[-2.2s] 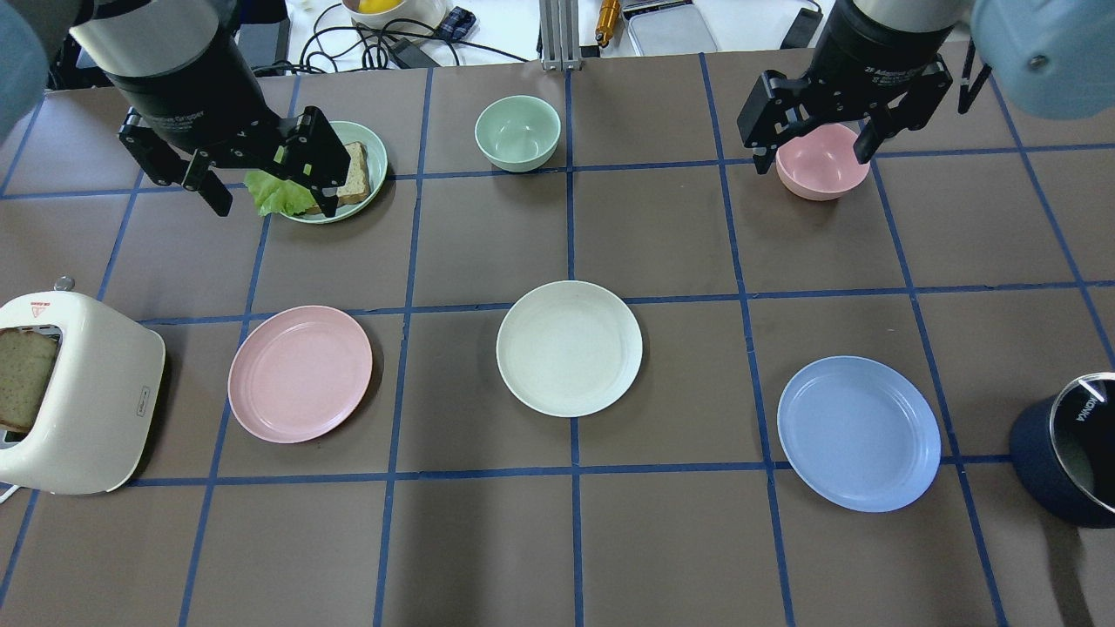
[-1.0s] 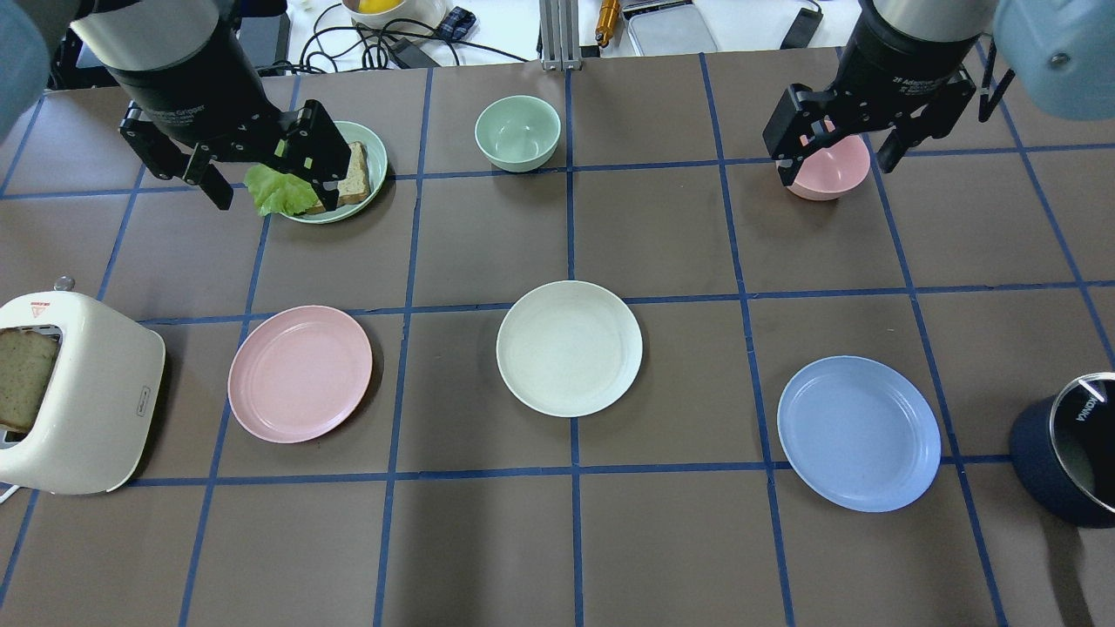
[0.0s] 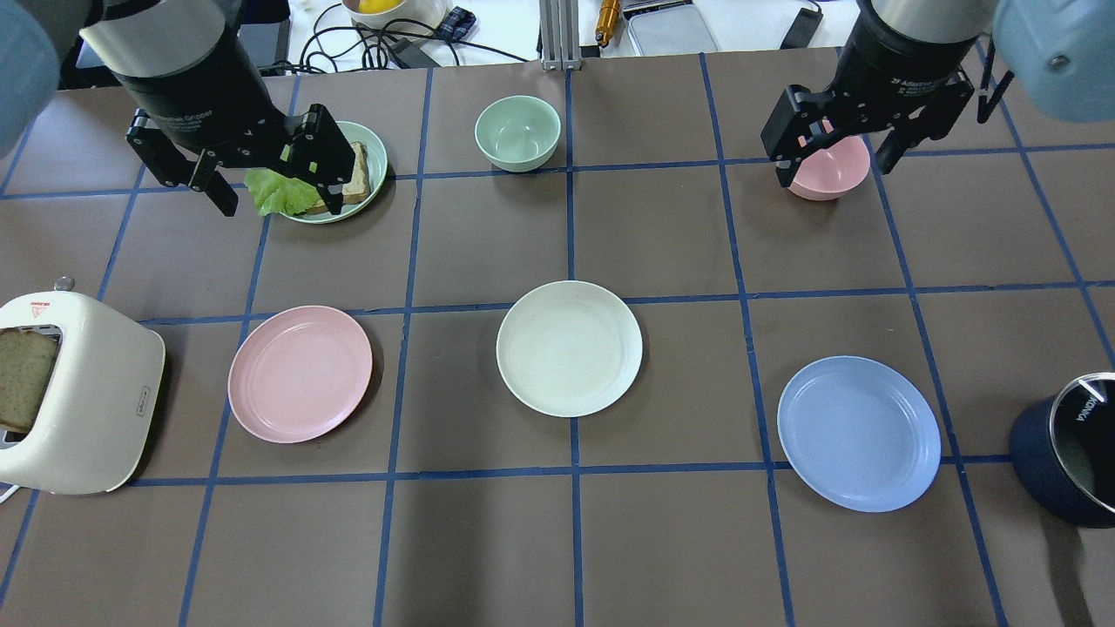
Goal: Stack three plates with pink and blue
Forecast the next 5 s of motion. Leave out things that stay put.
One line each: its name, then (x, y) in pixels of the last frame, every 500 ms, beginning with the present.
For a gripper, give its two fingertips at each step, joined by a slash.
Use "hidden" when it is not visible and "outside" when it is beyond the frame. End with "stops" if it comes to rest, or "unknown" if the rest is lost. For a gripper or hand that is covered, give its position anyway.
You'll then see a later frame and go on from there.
pink plate: (300, 373) (300, 373) (300, 373) (300, 373) (300, 373) (300, 373) (300, 373) (300, 373) (300, 373) (300, 366) (302, 349)
robot's left gripper: (238, 209)/(334, 207) (252, 238)/(345, 236) (296, 271)/(375, 269) (327, 308)/(389, 303) (334, 328)/(387, 321) (328, 336)/(375, 329) (332, 345)/(364, 337) (340, 342)/(372, 334) (350, 348)/(375, 341) (365, 338)/(369, 337) (368, 322)/(372, 321)

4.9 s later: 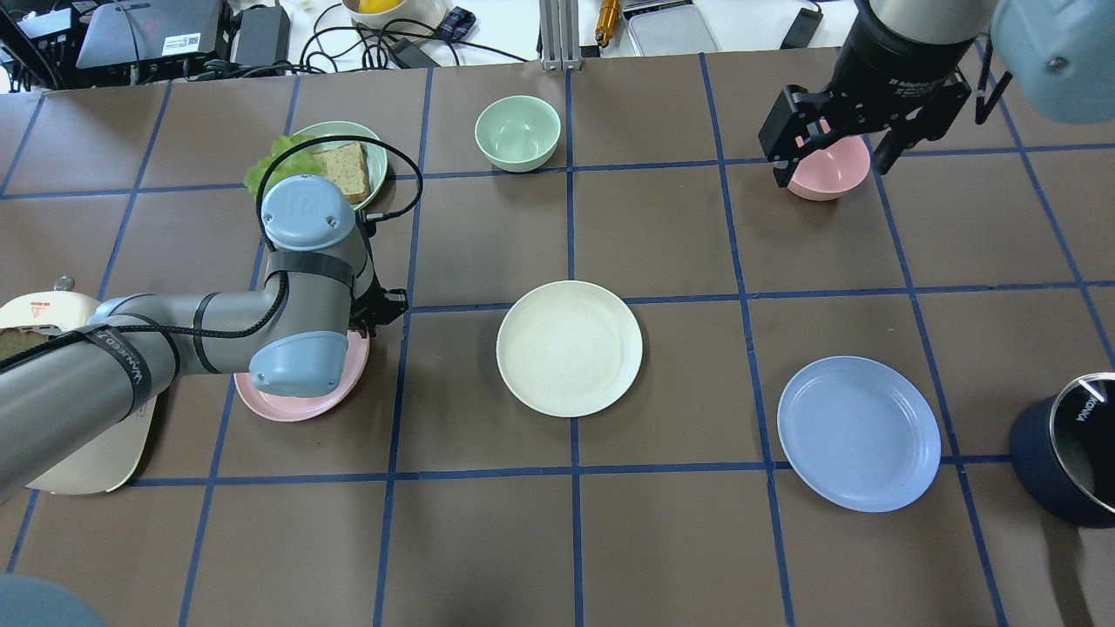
pink plate: (300, 354) (321, 327) (361, 288) (479, 272) (538, 291) (580, 303) (575, 319) (570, 335) (566, 347) stops
robot's left gripper: (366, 330)/(371, 329) (383, 296)/(387, 296) (458, 274)/(461, 274) (541, 282)/(544, 283) (596, 313)/(599, 314) (635, 326)/(638, 327) (639, 338)/(642, 339) (629, 351)/(632, 352) (622, 349)/(643, 356) (608, 333)/(669, 351) (584, 296)/(654, 313)
robot's right gripper: (784, 177)/(874, 167) (784, 177)/(874, 167) (784, 177)/(874, 167) (784, 177)/(874, 167) (783, 177)/(873, 167) (787, 175)/(877, 165) (840, 159)/(930, 147) (901, 166)/(986, 150) (891, 236)/(967, 219) (881, 332)/(949, 318) (888, 398)/(951, 383)

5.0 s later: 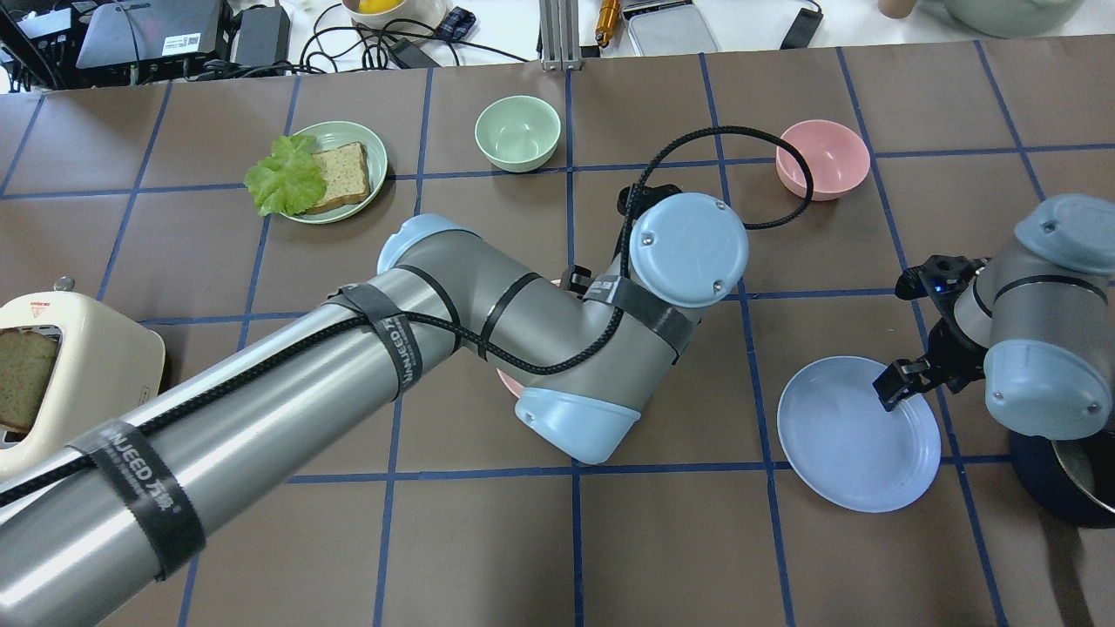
blue plate: (859, 434) (859, 434) (859, 434) (846, 414) (807, 370) (756, 333) (696, 331) (640, 350) (576, 353) (571, 349) (568, 345)
robot's left gripper: (585, 297)/(655, 314) (506, 230)/(578, 249) (413, 203)/(489, 221) (328, 192)/(412, 209) (262, 196)/(351, 204) (236, 210)/(329, 212) (239, 224)/(335, 223) stops
robot's right gripper: (888, 397)/(951, 383) (896, 416)/(945, 402) (911, 414)/(924, 410) (908, 397)/(916, 395) (880, 351)/(883, 351) (831, 319)/(834, 319) (769, 320)/(772, 320) (695, 341)/(698, 341) (646, 339)/(650, 339) (630, 334)/(663, 334) (648, 276)/(715, 272)

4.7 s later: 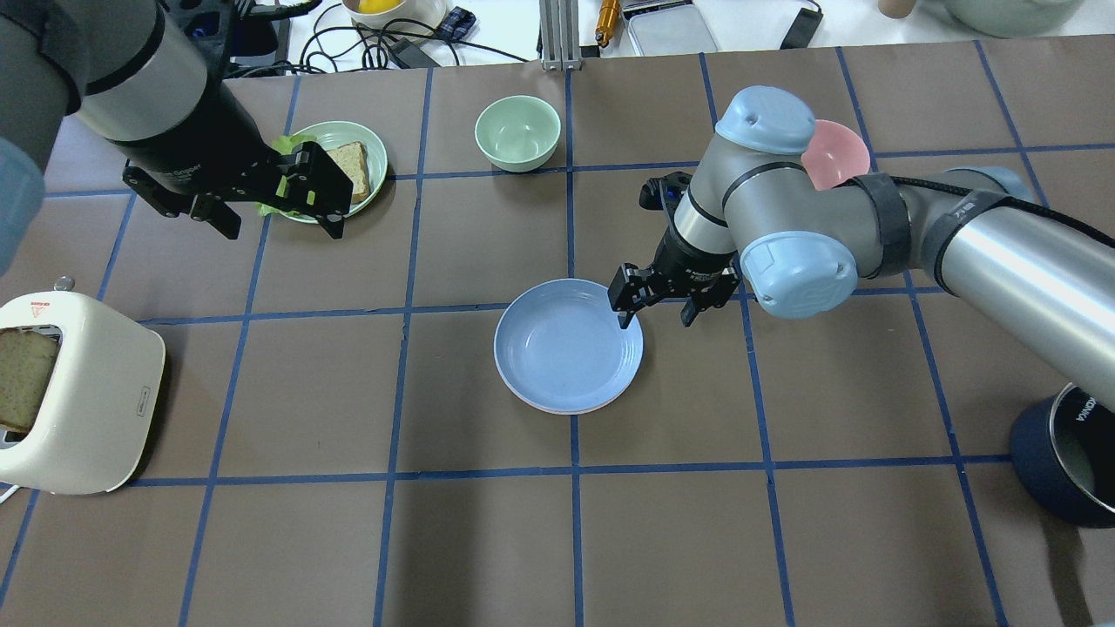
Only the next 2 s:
robot's right gripper: (629, 320)/(681, 319) (672, 233)/(745, 226) (729, 170)/(821, 162) (794, 149)/(892, 145) (797, 152)/(896, 147)

